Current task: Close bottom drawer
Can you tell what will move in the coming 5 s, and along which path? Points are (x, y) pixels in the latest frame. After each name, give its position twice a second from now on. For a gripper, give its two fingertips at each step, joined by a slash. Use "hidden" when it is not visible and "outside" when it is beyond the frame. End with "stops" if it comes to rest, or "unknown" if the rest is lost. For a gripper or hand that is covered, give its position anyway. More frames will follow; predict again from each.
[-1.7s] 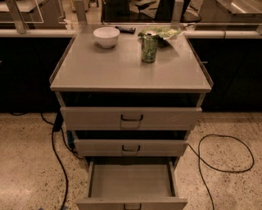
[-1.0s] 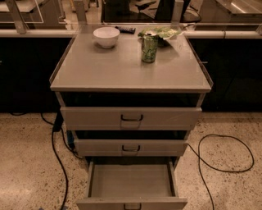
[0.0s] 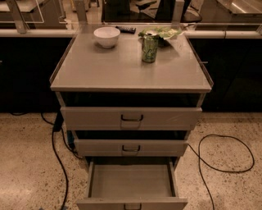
robot gripper with yellow fingers: outside (255, 197)/(260, 203) (252, 197)/(258, 203) (250, 200)/(255, 206) (244, 207)/(249, 208) outside outside outside outside outside outside

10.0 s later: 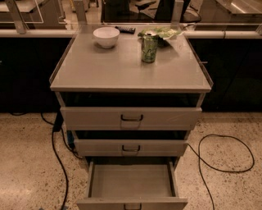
gray drawer with black handle: (131, 183) (131, 183) (131, 183) (131, 183) (131, 183) (131, 183) (131, 183) (131, 183) (131, 183) (131, 182) (131, 177)
robot gripper with yellow fingers: outside outside outside outside outside outside outside outside outside (160, 205)/(153, 208) (158, 200)/(149, 208)

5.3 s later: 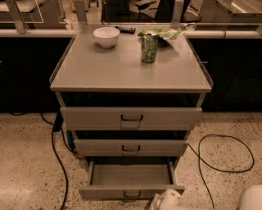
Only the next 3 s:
gray drawer with black handle: (131, 173) (131, 172) (131, 168) (131, 163) (131, 159) (131, 156) (131, 154)
robot gripper with yellow fingers: (156, 195)/(146, 208) (156, 194)/(144, 208) (154, 189)/(140, 208) (152, 183)/(137, 208) (147, 179)/(133, 204) (143, 177)/(130, 198) (141, 176)/(128, 193)

